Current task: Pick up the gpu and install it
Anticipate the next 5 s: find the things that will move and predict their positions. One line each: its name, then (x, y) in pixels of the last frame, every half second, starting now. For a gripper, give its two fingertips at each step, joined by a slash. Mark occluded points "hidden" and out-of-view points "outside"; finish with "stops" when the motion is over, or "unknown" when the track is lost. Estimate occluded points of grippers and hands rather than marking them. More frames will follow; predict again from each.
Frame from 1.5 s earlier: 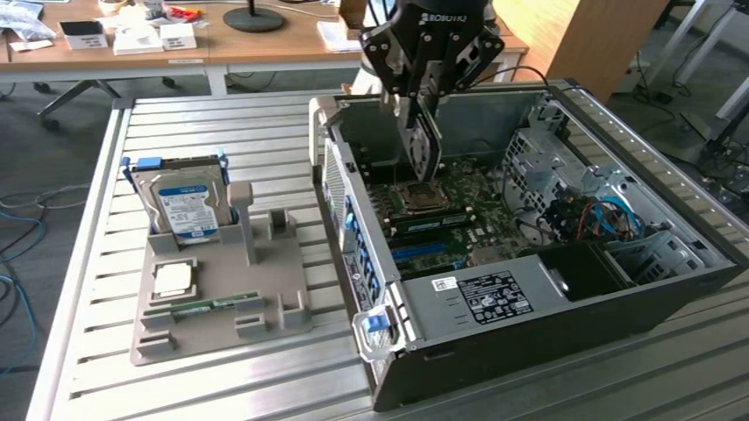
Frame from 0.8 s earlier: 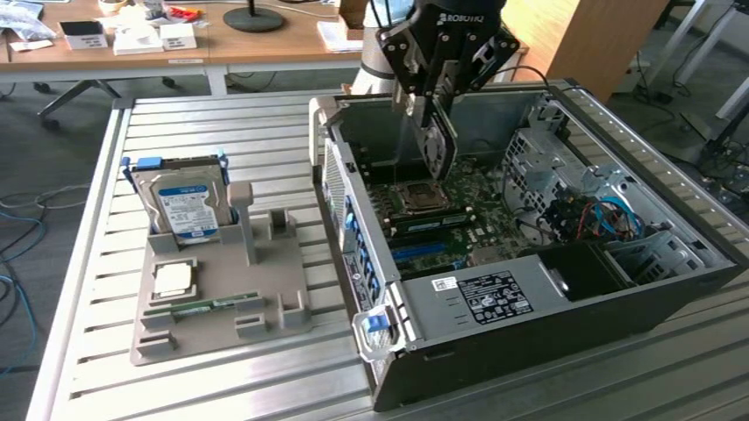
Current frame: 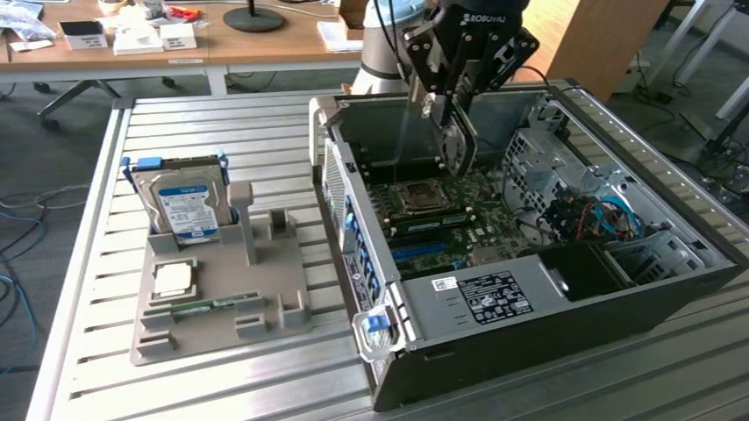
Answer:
graphics card with black fan: (452, 129) (458, 128) (463, 128) (469, 127) (475, 127) (481, 126) (486, 126) (491, 125) (495, 124) (499, 124) (502, 123)
gripper: (454, 120)/(440, 121) (463, 119)/(448, 120) (469, 119)/(454, 120) (474, 118)/(460, 119) (480, 118)/(466, 119) (487, 117)/(473, 118) (492, 117)/(478, 117) (497, 116)/(483, 117) (502, 116)/(488, 117) (507, 115)/(493, 116) (510, 115)/(496, 116)

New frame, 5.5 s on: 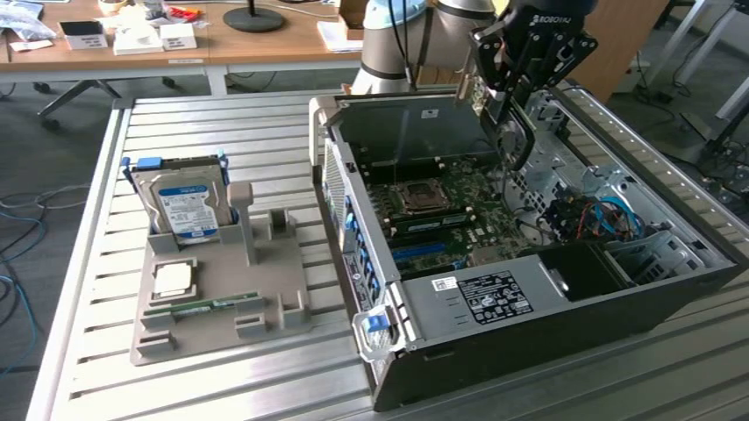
graphics card with black fan: (504, 123) (506, 123) (510, 122) (515, 122) (523, 120) (528, 119) (528, 119) (528, 119) (529, 119) stops
gripper: (510, 115)/(496, 116) (511, 115)/(498, 116) (514, 115)/(501, 115) (522, 114)/(508, 115) (531, 113)/(518, 114) (534, 113)/(521, 114) (534, 113)/(521, 114) (536, 113)/(523, 114) (536, 113)/(523, 114) (537, 113)/(524, 114) (544, 113)/(531, 113)

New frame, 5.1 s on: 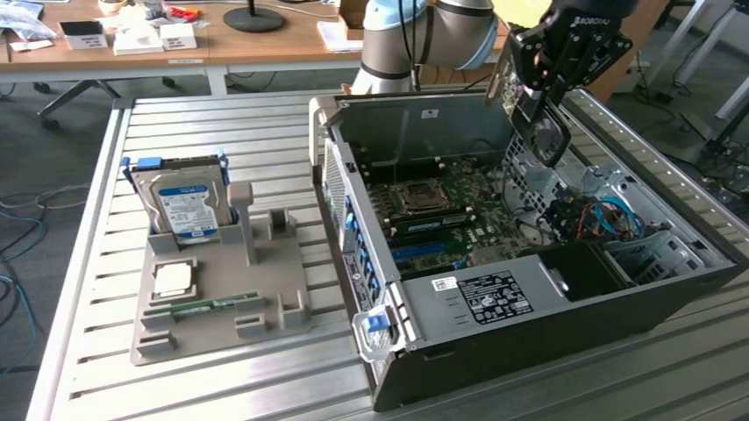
graphics card with black fan: (536, 118) (542, 117) (547, 115) stops
gripper: (545, 112)/(533, 113) (551, 112)/(539, 113) (556, 112)/(544, 113) (560, 111)/(547, 112) stops

